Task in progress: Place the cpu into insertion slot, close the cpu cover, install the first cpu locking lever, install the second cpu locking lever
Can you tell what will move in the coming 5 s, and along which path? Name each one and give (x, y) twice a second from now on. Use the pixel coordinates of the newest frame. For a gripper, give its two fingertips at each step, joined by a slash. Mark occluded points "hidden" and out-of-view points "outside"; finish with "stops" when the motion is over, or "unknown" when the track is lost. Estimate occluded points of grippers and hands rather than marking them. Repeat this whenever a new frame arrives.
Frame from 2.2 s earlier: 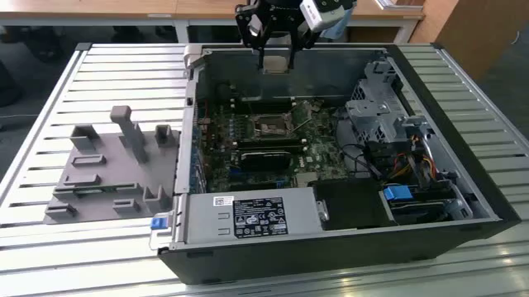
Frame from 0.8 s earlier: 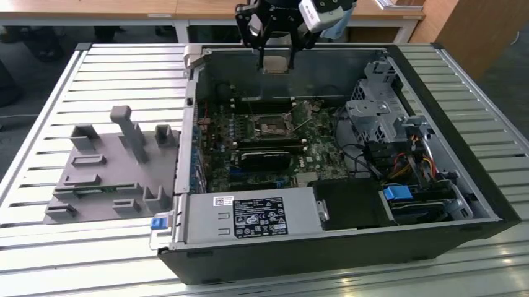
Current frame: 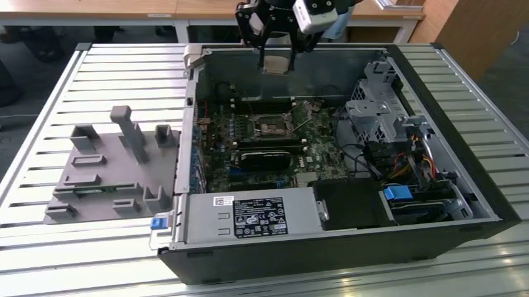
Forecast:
gripper: (287, 75)/(263, 72) (288, 76)/(264, 72) (289, 77)/(265, 71) (289, 78)/(266, 71) (289, 79)/(266, 71) (288, 80)/(266, 72) (288, 81)/(266, 72) (288, 83)/(267, 73) (288, 85)/(268, 74) stops

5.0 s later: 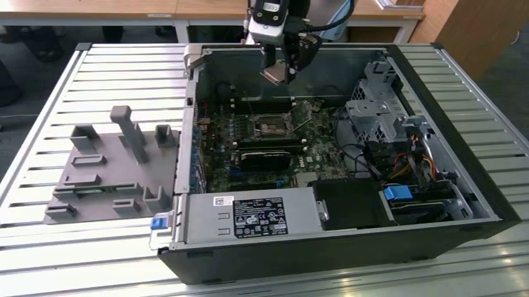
square silver CPU: (278, 73) (278, 74) (278, 76) (278, 77) (278, 78) (278, 79) (278, 80) (277, 82) (277, 85) (276, 87) (276, 90)
gripper: (288, 88)/(270, 75) (287, 90)/(271, 76) (287, 91)/(273, 77) (287, 92)/(274, 78) (286, 94)/(275, 79) (285, 95)/(277, 79) (285, 96)/(277, 80) (283, 98)/(277, 82) (282, 101)/(277, 85) (281, 103)/(276, 87) (281, 106)/(276, 90)

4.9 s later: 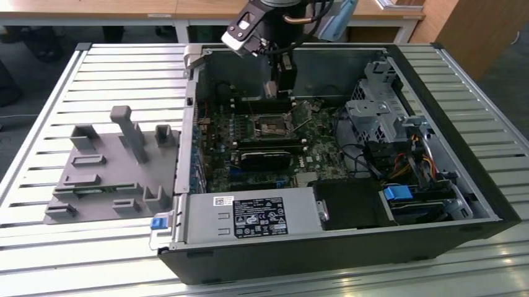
square silver CPU: (276, 89) (276, 92) (276, 95) (275, 97) (275, 100) (274, 103) (274, 106) (274, 108) (274, 111) (274, 113) (274, 116)
gripper: (281, 105)/(276, 89) (280, 108)/(276, 92) (279, 111)/(276, 95) (279, 113)/(275, 97) (278, 116)/(275, 100) (278, 119)/(274, 103) (278, 121)/(274, 106) (278, 122)/(274, 107) (277, 125)/(274, 110) (277, 127)/(274, 112) (276, 130)/(273, 115)

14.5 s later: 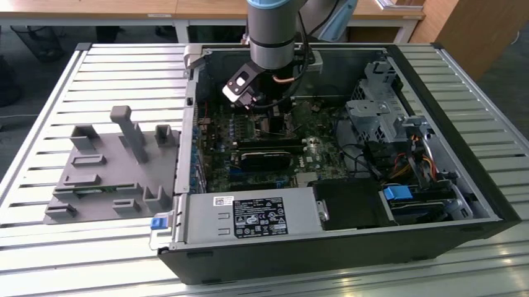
gripper: (274, 139)/(271, 122) (274, 137)/(272, 120) (274, 133)/(272, 123) (273, 129)/(273, 127) (273, 127)/(273, 127) (273, 127)/(273, 127) (273, 127)/(273, 126) (273, 126)/(273, 126) (273, 124)/(273, 124) (273, 122)/(273, 122) (274, 119)/(274, 118)

